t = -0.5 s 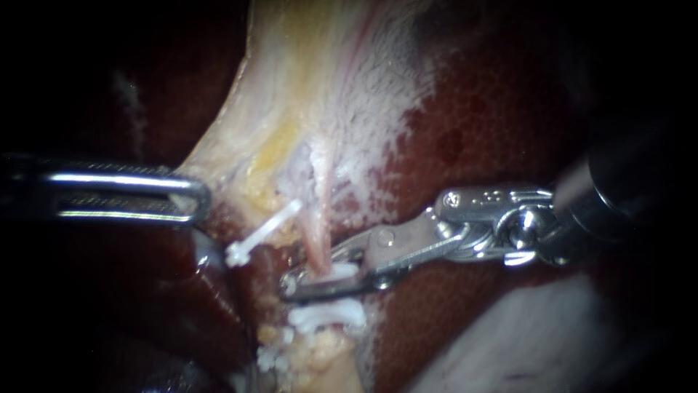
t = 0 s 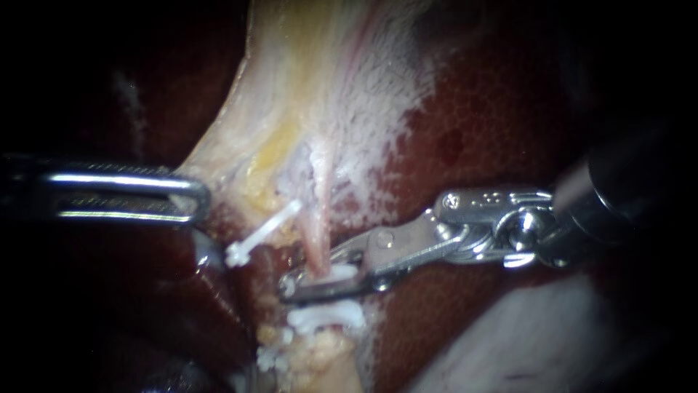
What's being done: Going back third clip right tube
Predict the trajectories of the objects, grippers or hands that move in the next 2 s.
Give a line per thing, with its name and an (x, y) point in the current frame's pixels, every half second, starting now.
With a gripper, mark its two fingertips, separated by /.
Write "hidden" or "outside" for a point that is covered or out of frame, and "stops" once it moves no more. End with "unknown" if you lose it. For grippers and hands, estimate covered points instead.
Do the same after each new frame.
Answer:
white surgical clip: (323, 281) (324, 271) (324, 270) (326, 267) (333, 261)
left gripper: (204, 192)/(205, 209) (204, 192)/(205, 209) (204, 191)/(205, 208) (208, 190)/(209, 207) (230, 198)/(231, 214)
right gripper: (284, 282)/(284, 299) (301, 251)/(309, 317) (362, 226)/(367, 296) (412, 208)/(415, 278) (419, 205)/(423, 278)

